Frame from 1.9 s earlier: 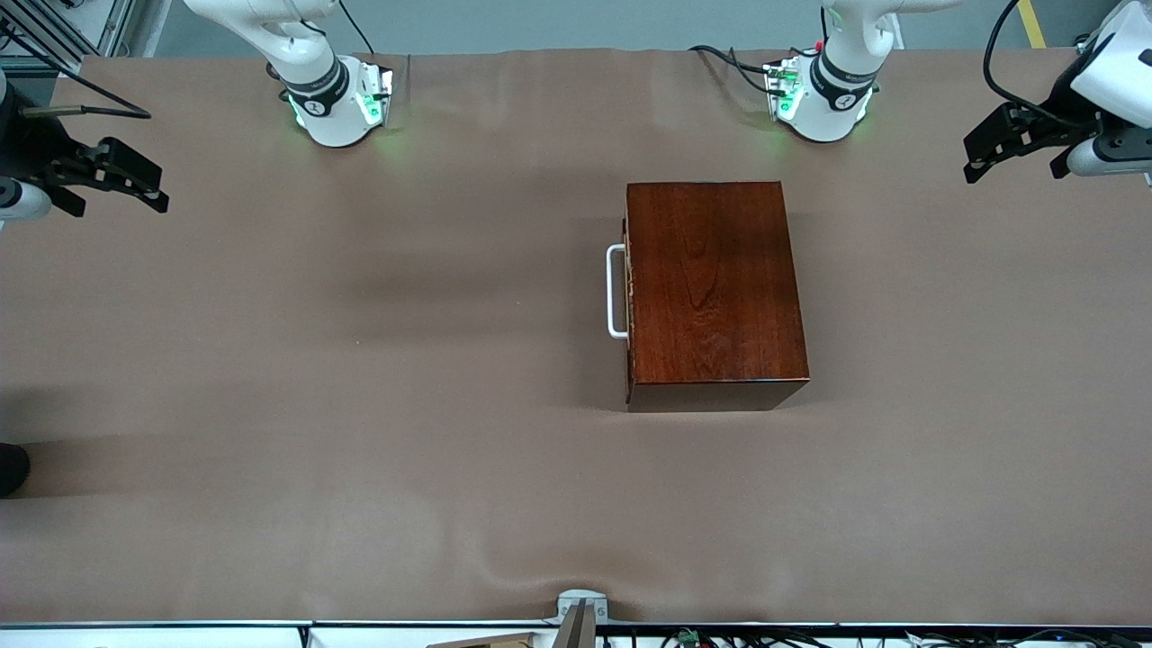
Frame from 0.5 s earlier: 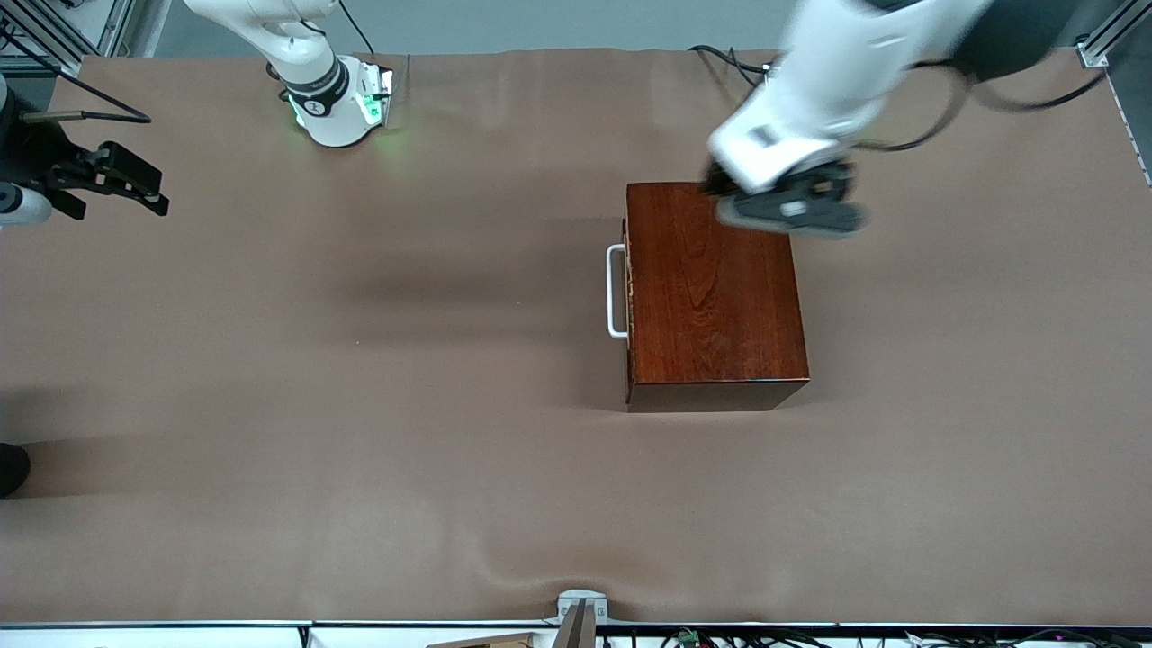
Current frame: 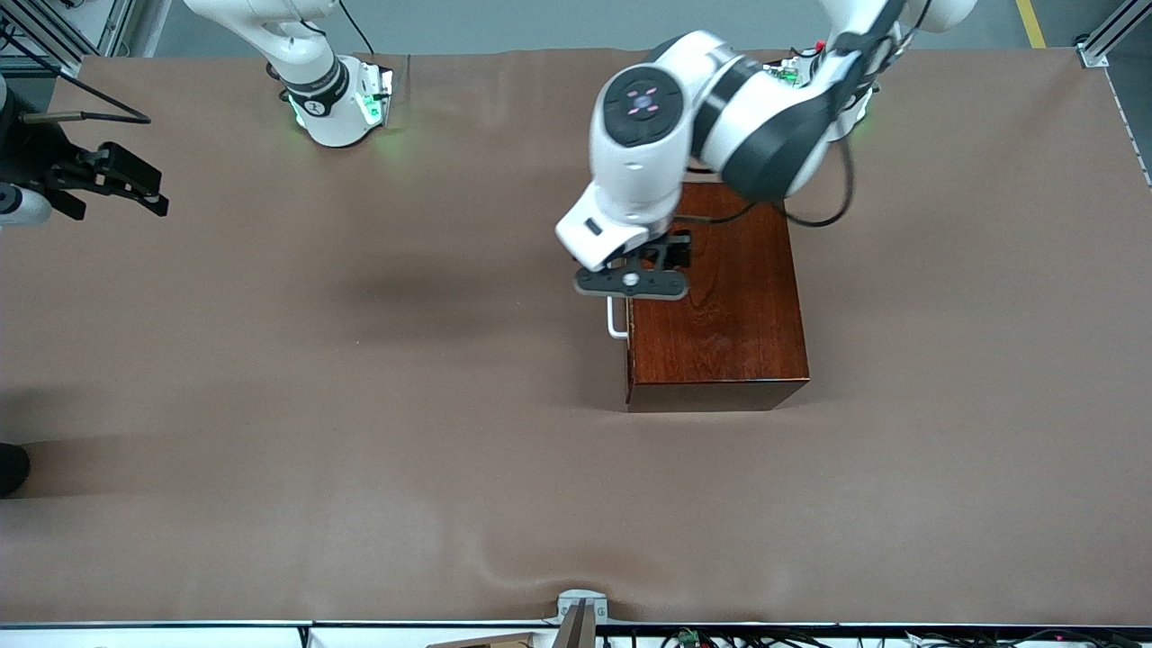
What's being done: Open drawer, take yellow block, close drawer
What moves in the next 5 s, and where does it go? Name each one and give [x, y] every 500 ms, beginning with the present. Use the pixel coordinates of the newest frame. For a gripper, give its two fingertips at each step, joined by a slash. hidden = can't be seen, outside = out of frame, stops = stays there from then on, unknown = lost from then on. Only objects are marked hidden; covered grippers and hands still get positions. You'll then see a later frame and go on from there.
wooden drawer with white handle: [697, 297] [697, 297] [697, 297] [697, 297] [692, 297] [688, 297] [681, 297] [670, 297] [658, 297] [651, 297] [643, 297]
robot's left gripper: [599, 267]/[661, 271] [560, 288]/[614, 284] [561, 296]/[611, 289] [561, 297]/[610, 289] [563, 297]/[611, 291] [556, 300]/[604, 294] [543, 300]/[591, 293] [532, 302]/[580, 293] [520, 304]/[569, 294] [512, 307]/[561, 295] [500, 308]/[550, 297]

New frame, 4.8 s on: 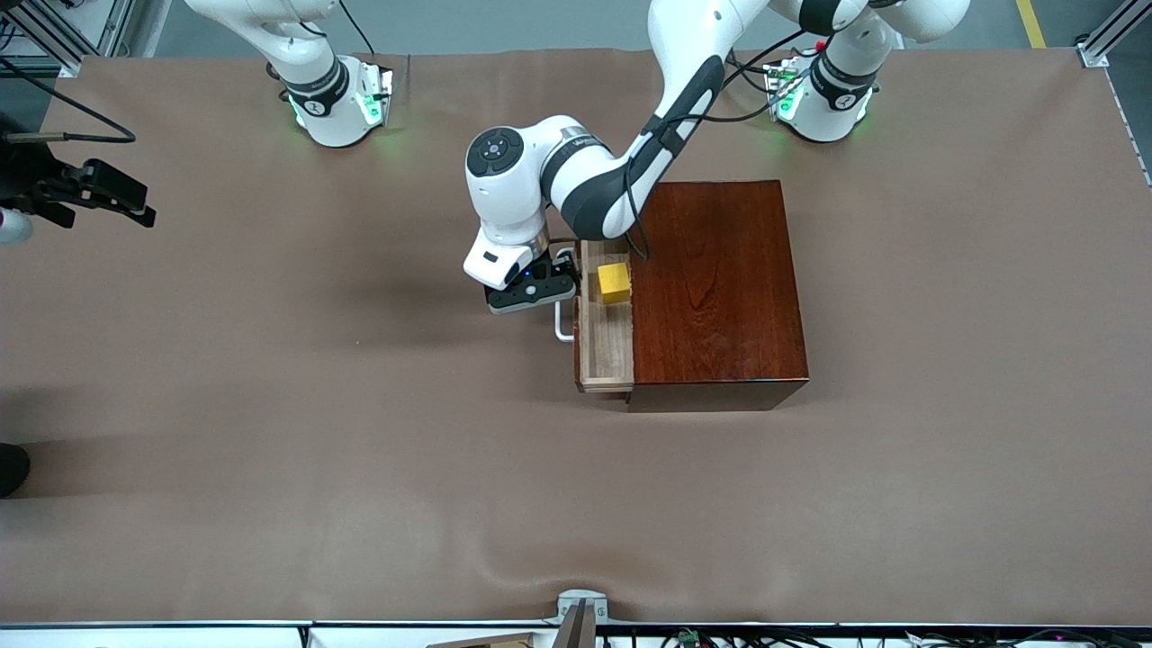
wooden drawer with white handle: [648, 297] [638, 297] [627, 297] stops
yellow block: [614, 283] [603, 283] [593, 284] stops
robot's left gripper: [509, 308]/[559, 296] [498, 308]/[548, 297] [486, 309]/[535, 299] [484, 306]/[535, 295] [544, 288]/[605, 268] [758, 293]/[828, 267] [897, 278]/[973, 257] [985, 230]/[1062, 221] [956, 191]/[1033, 185] stops
robot's right gripper: [76, 221]/[151, 220] [73, 221]/[147, 221] [71, 227]/[143, 228] [88, 247]/[157, 249] [108, 237]/[169, 257] [183, 237]/[238, 261] [303, 207]/[347, 251] [401, 200]/[438, 249] [506, 219]/[532, 269] [555, 238]/[575, 286] [582, 242]/[600, 289]

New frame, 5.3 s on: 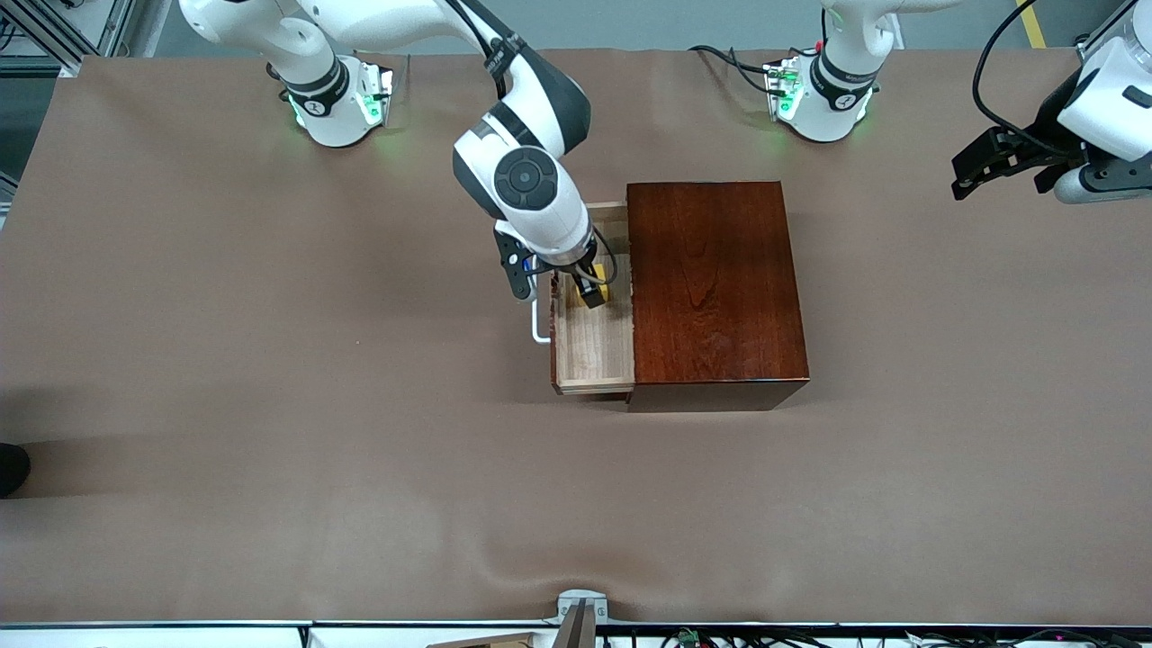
yellow block: [590, 284] [590, 284] [590, 283] [572, 289] [512, 301] [432, 314] [358, 327] [298, 340] [263, 346] [262, 348] [244, 350]
robot's left gripper: [958, 194]/[1034, 187] [956, 194]/[1033, 188] [958, 193]/[1035, 187] [901, 177]/[979, 172] [716, 169]/[785, 152] [556, 229]/[610, 202] [480, 281]/[518, 248] [482, 310]/[511, 275] [495, 320]/[521, 283] [505, 321]/[529, 283] [521, 325]/[543, 284]
robot's right gripper: [578, 249]/[595, 295] [583, 261]/[597, 300] [589, 272]/[598, 299] [571, 276]/[579, 306] [497, 290]/[511, 321] [403, 311]/[423, 339] [351, 315]/[375, 340] [288, 332]/[315, 350] [254, 339]/[279, 352] [258, 345]/[285, 354] [232, 352]/[258, 356]

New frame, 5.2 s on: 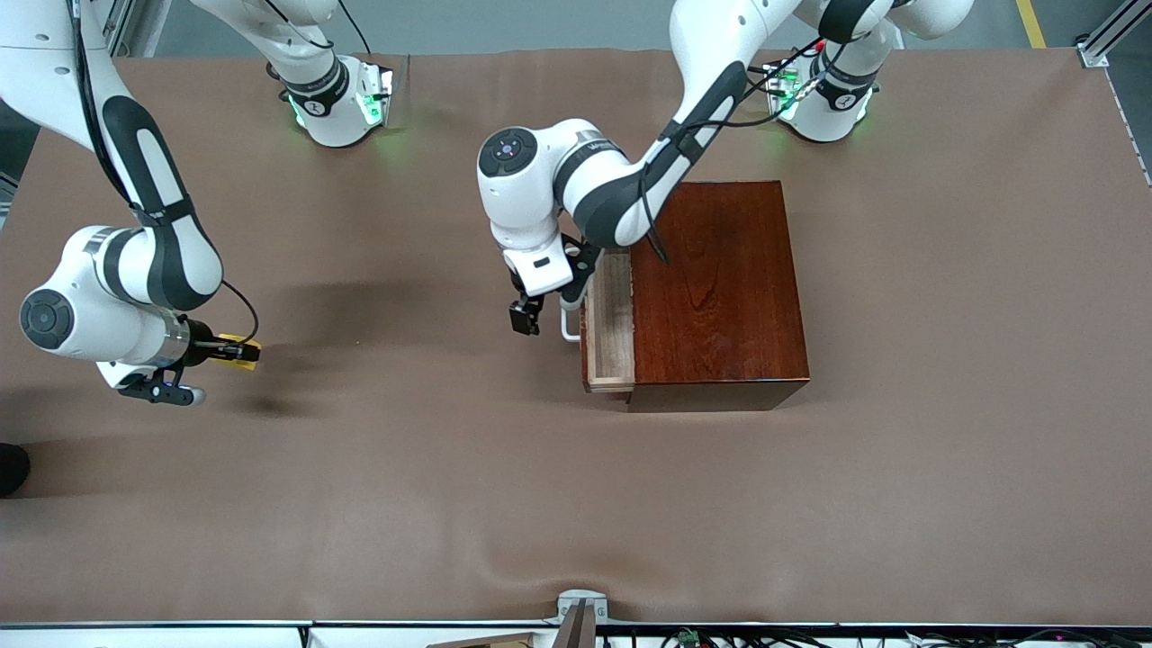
wooden drawer with white handle: [653, 297] [657, 297] [666, 297] [688, 297] stops
robot's left gripper: [533, 331]/[553, 289] [555, 338]/[573, 294] [565, 338]/[582, 293] [593, 340]/[606, 293] [606, 340]/[618, 292] [606, 339]/[617, 290] [609, 317]/[632, 264] [760, 300]/[807, 251] [890, 264]/[958, 236] [964, 220]/[1038, 203] [960, 192]/[1036, 179]
robot's right gripper: [227, 350]/[254, 354] [234, 349]/[259, 353] [244, 346]/[270, 350] [239, 347]/[273, 352] [221, 348]/[265, 353] [175, 359]/[228, 362] [150, 338]/[210, 344] [126, 280]/[196, 283] [82, 227]/[160, 230] [97, 204]/[170, 205] [93, 206]/[167, 208]

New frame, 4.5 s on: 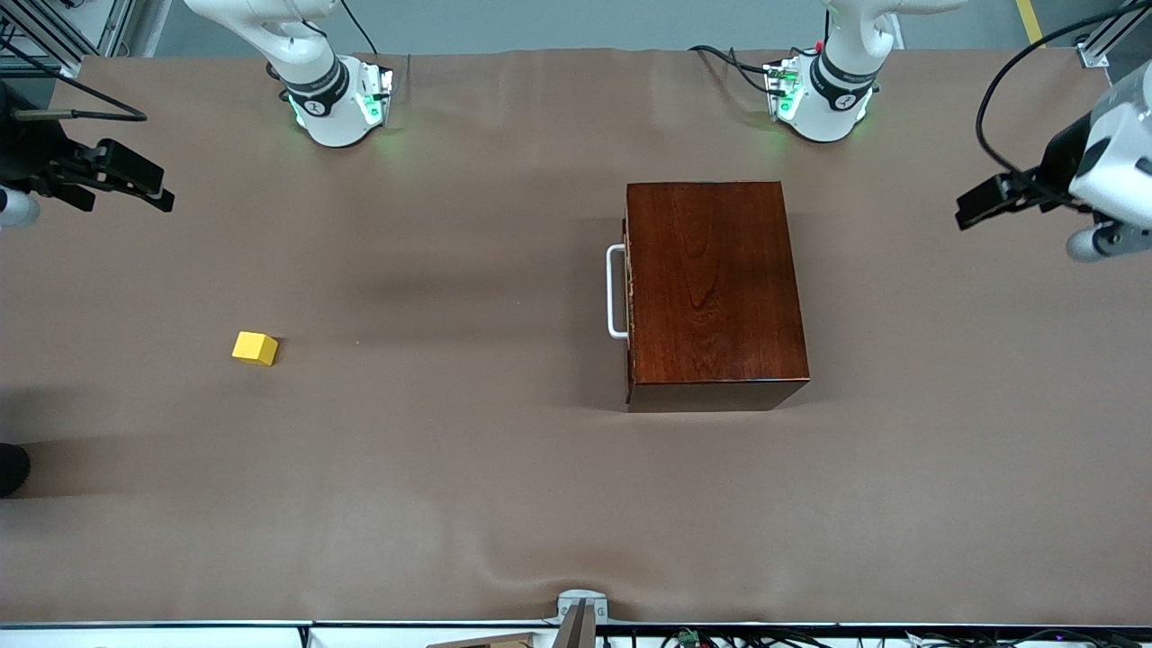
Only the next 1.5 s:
robot's left gripper: [961, 223]/[1036, 206] [960, 192]/[1035, 179] [967, 196]/[1042, 182] [969, 195]/[1045, 181]

